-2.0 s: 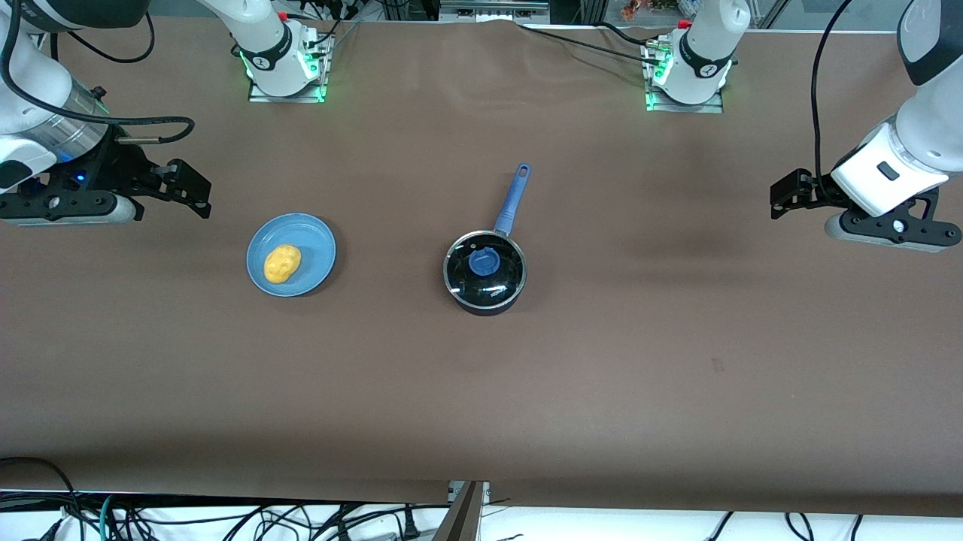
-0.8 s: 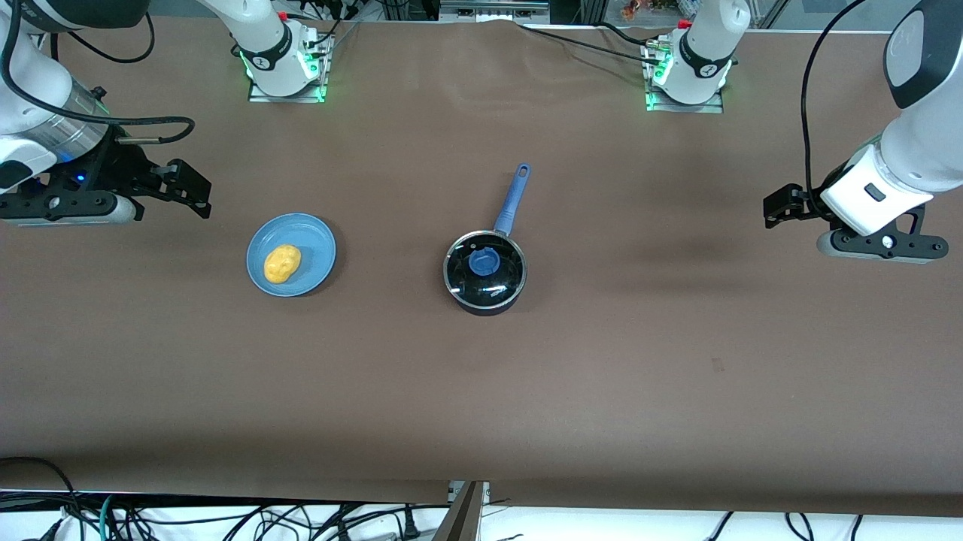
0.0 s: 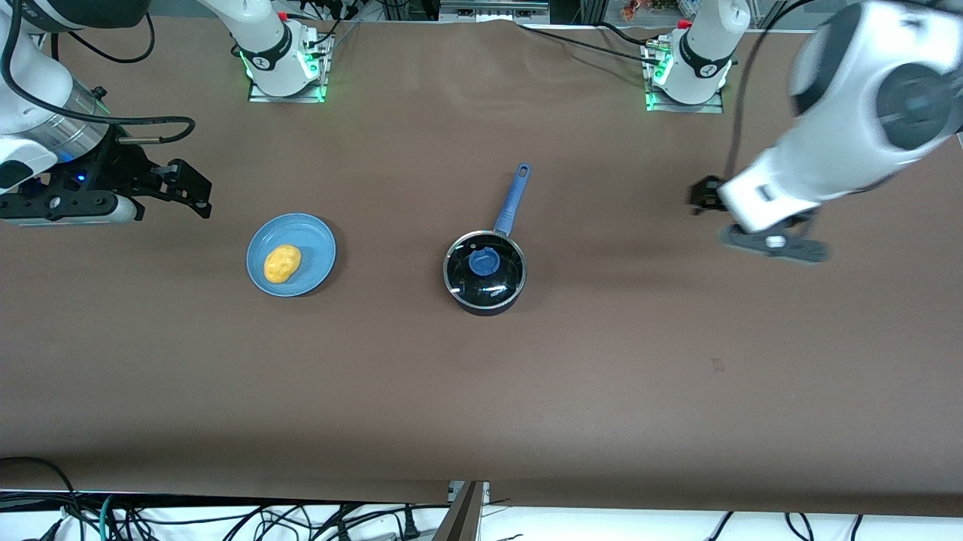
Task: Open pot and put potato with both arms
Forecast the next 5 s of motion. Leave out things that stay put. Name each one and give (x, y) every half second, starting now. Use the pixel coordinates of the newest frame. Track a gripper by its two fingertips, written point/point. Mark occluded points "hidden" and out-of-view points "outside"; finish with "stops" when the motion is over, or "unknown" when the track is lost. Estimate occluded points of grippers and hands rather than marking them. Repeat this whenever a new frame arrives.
glass lid with blue knob: (484, 269) (484, 269) (484, 269) (484, 269) (484, 269) (484, 269) (484, 269) (490, 273) (539, 269) (650, 281) (720, 294)
robot's left gripper: (694, 210)/(749, 222) (555, 221)/(604, 220) (456, 223)/(501, 217) (452, 245)/(495, 242) (453, 251)/(496, 251) (457, 257)/(500, 259) (462, 261)/(502, 264) (466, 267)/(493, 269) (517, 256)/(547, 255) (639, 272)/(669, 279) (736, 285)/(754, 296)
robot's right gripper: (144, 215)/(205, 213) (144, 216)/(205, 214) (143, 216)/(204, 214) (143, 217)/(204, 216) (141, 220)/(202, 219) (137, 227)/(197, 227) (148, 224)/(208, 222) (157, 223)/(217, 220) (194, 241)/(248, 238) (243, 258)/(287, 261) (247, 263)/(285, 271)

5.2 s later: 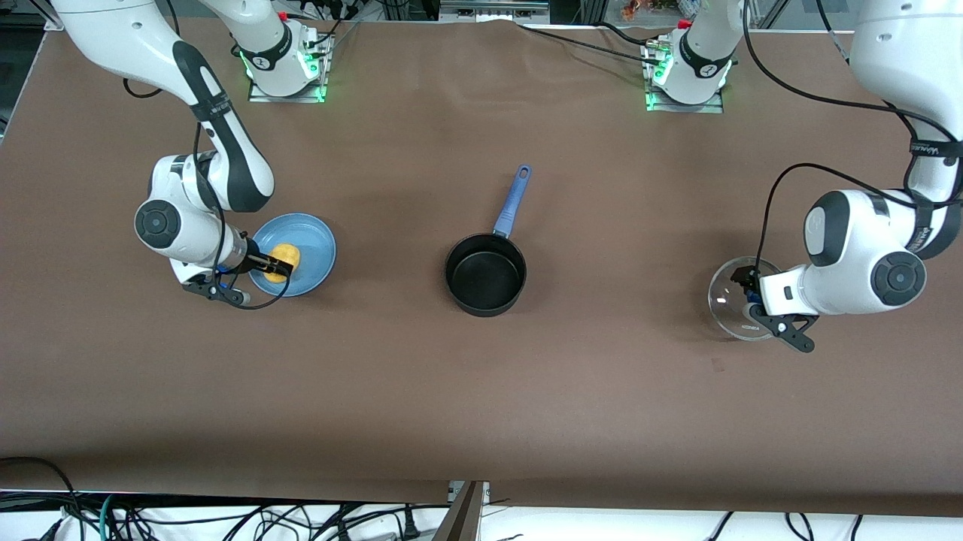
yellow potato: (281, 263) (280, 260) (286, 263) (323, 266) (398, 261) (480, 256) (489, 271) stops
robot's left gripper: (743, 291)/(760, 303) (748, 299)/(763, 311) (742, 292)/(773, 317) (740, 243)/(789, 268) (744, 202)/(804, 218) (764, 209)/(827, 220) (785, 201)/(845, 209) stops
robot's right gripper: (251, 261)/(286, 271) (256, 259)/(289, 270) (270, 259)/(296, 267) (300, 267)/(328, 270) (383, 248)/(416, 246) (466, 246)/(497, 247) (474, 262)/(503, 263) (479, 268)/(508, 269) (475, 267)/(513, 268) (469, 266)/(510, 268) (409, 278)/(455, 285)

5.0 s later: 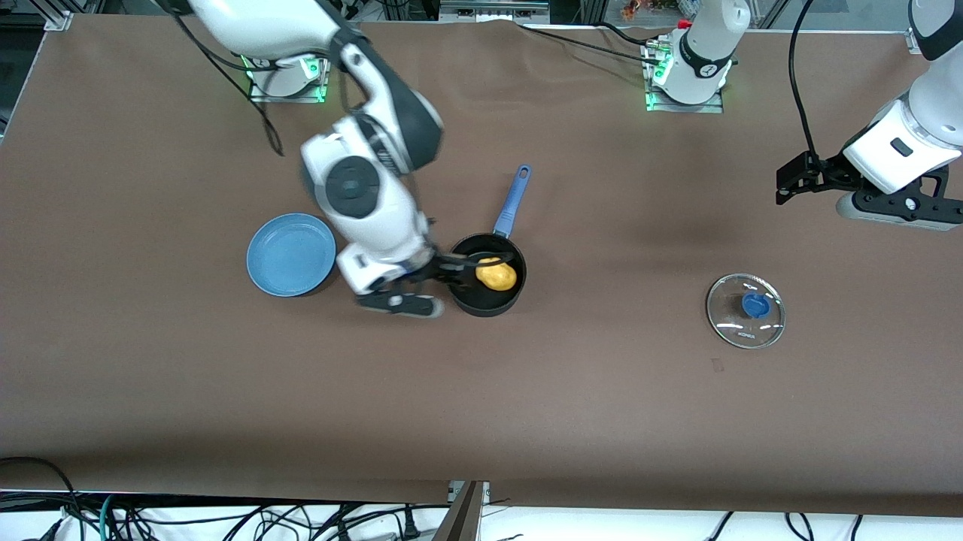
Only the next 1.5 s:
robot's right gripper: (418, 278)/(464, 284) (320, 241)/(373, 247) (223, 185)/(278, 187) (177, 190)/(233, 186)

